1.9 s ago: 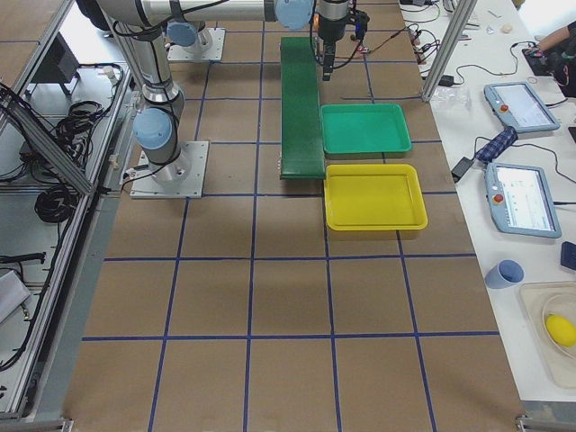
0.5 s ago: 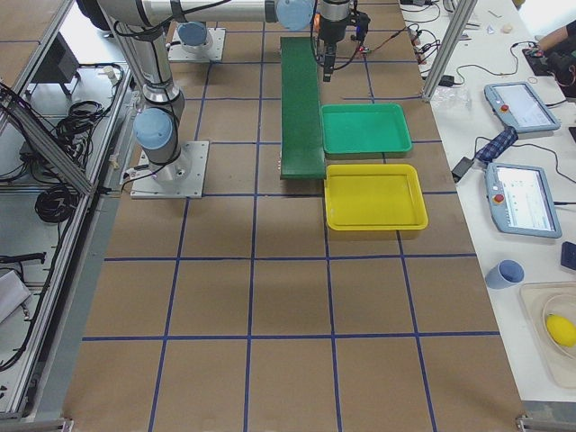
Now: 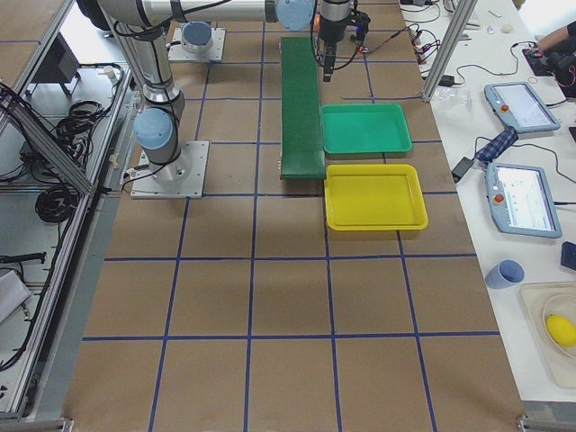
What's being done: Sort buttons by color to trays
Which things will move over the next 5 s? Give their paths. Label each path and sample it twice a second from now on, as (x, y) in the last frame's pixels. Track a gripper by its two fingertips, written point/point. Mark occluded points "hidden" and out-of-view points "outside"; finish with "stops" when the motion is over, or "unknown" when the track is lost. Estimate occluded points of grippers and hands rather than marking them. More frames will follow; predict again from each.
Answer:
plain orange cylinder: hidden hidden hidden hidden hidden hidden hidden (303, 32) (301, 40) (298, 48) (297, 50)
robot's left gripper: (336, 9)/(340, 18) (332, 19)/(336, 28) (330, 23)/(334, 33) (330, 28)/(333, 35) (333, 24)/(335, 29) (328, 19)/(327, 24) (310, 26)/(304, 28) (306, 33)/(296, 34) (303, 42)/(293, 43) (302, 46)/(292, 46) (310, 42)/(294, 44)

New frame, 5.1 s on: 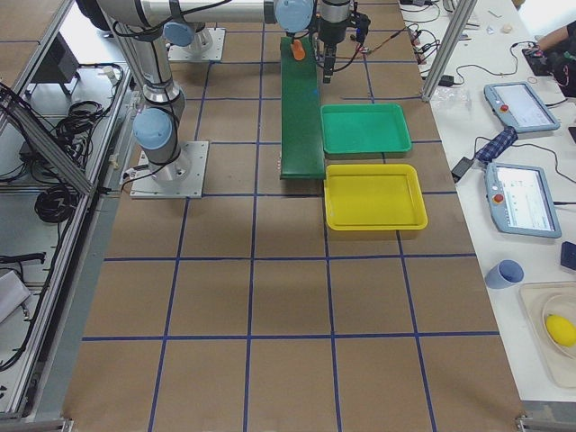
plain orange cylinder: (297, 50) (297, 53) (298, 56) (298, 59) (298, 63) (298, 65) (298, 68) (298, 72) hidden hidden hidden
orange cylinder with white print: (317, 22) (317, 22) (317, 22) (317, 22) hidden hidden hidden (301, 38) hidden hidden hidden
robot's left gripper: (311, 40)/(295, 43) (318, 23)/(303, 25) (327, 14)/(310, 16) (326, 18)/(310, 20) (325, 26)/(311, 27) (325, 26)/(316, 27) (321, 20)/(312, 21) (311, 34)/(301, 35) (303, 50)/(292, 50) (309, 41)/(291, 43) (320, 8)/(305, 14)
robot's right gripper: (328, 65)/(326, 83) (328, 65)/(326, 83) (328, 65)/(327, 83) (328, 65)/(326, 83) (322, 71)/(320, 88) (319, 70)/(318, 88) (317, 71)/(319, 88) (307, 77)/(320, 93) (299, 89)/(319, 101) (294, 108)/(317, 113) (290, 129)/(313, 132)

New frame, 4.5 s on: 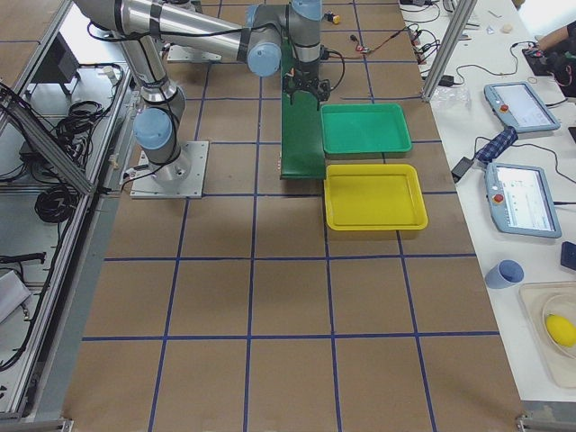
yellow push button: (332, 18) (332, 18) (332, 18) (332, 18) (333, 17) (335, 15) (337, 14) (321, 24) (309, 35) (300, 47) (300, 49)
robot's left gripper: (310, 40)/(291, 43) (320, 7)/(305, 13) outside/(319, 7) (331, 9)/(322, 17) (330, 15)/(323, 23) (329, 21)/(326, 24) (337, 17)/(332, 19) (329, 23)/(322, 24) (313, 38)/(306, 38) (305, 49)/(298, 49) (306, 46)/(292, 48)
robot's right gripper: (293, 108)/(317, 113) (290, 130)/(313, 132) (289, 141)/(314, 141) (288, 141)/(312, 142) (285, 137)/(309, 138) (285, 136)/(309, 137) (287, 139)/(311, 138) stops

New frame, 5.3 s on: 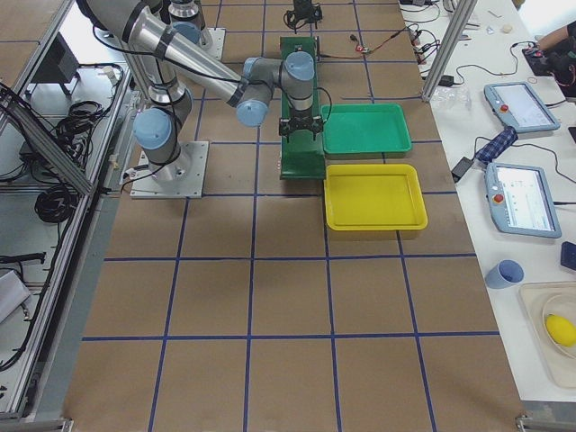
plain orange cylinder: hidden hidden hidden hidden (301, 127) (301, 131) (301, 134) (301, 138) (301, 142) (302, 146) (302, 149)
green push button: hidden (306, 6) (306, 6) (306, 6) (307, 5) (309, 4) (311, 5) (309, 14) (303, 29) (298, 41) hidden
robot's left gripper: (315, 32)/(296, 36) (320, 14)/(304, 19) (322, 1)/(308, 7) (313, 3)/(300, 8) (313, 9)/(301, 14) (312, 10)/(306, 13) (317, 4)/(310, 7) (313, 18)/(305, 19) (308, 41)/(299, 42) (306, 47)/(292, 47) (319, 23)/(301, 27)

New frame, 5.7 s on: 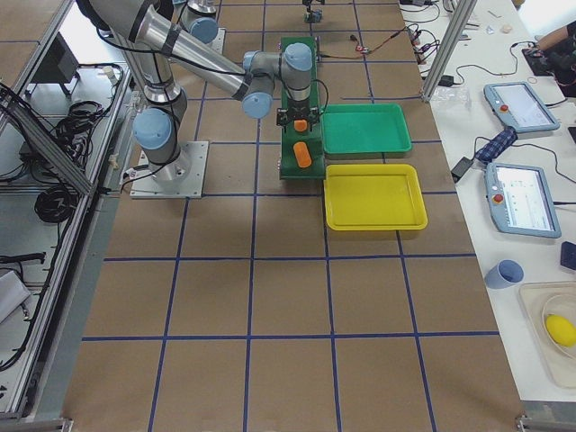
plain orange cylinder: (302, 155) (302, 158) (302, 162) (302, 169) (303, 187) (307, 209) (296, 214) (289, 217) (282, 220) (275, 223) (272, 224)
orange cylinder with white print: (301, 120) (301, 123) (301, 126) (301, 130) (301, 134) (301, 138) (301, 142) (301, 146) (301, 150) (301, 155) (302, 159)
robot's left gripper: (322, 9)/(309, 16) (316, 15)/(308, 23) (313, 14)/(310, 23) (307, 17)/(307, 26) (306, 19)/(306, 28) (309, 20)/(310, 28) (312, 20)/(311, 27) (313, 22)/(312, 28) (316, 20)/(315, 23) (317, 19)/(313, 22) (309, 26)/(303, 27)

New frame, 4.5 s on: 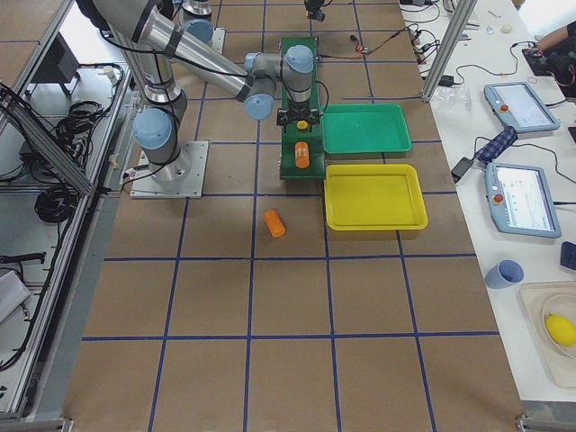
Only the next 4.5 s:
orange cylinder with white print: (301, 155) (302, 159) (302, 164) (303, 177) (304, 198) (300, 211) (288, 208) (281, 207) stops
yellow push button: (302, 122) (302, 126) (302, 129) (306, 130) (312, 129) (323, 139) (344, 168) (356, 187) (355, 192) (354, 197)
green push button: hidden hidden hidden hidden hidden (301, 94) (301, 97) (301, 101) (301, 104) (301, 108)
green push button: (316, 15) (309, 24) (301, 34) hidden hidden hidden hidden (299, 54) hidden hidden
robot's left gripper: (317, 19)/(313, 22) (308, 26)/(302, 27) (298, 40)/(292, 40) (302, 45)/(295, 45) (310, 39)/(292, 39) (322, 18)/(305, 21) (327, 3)/(315, 9) (322, 7)/(315, 14) (319, 12)/(315, 19) (319, 14)/(316, 22)
robot's right gripper: (286, 132)/(309, 131) (286, 130)/(309, 129) (286, 130)/(309, 129) (288, 131)/(307, 131) (297, 131)/(308, 131) (319, 129)/(328, 128) (348, 168)/(357, 167) (348, 190)/(361, 189) (335, 167)/(361, 164) (310, 145)/(335, 143)

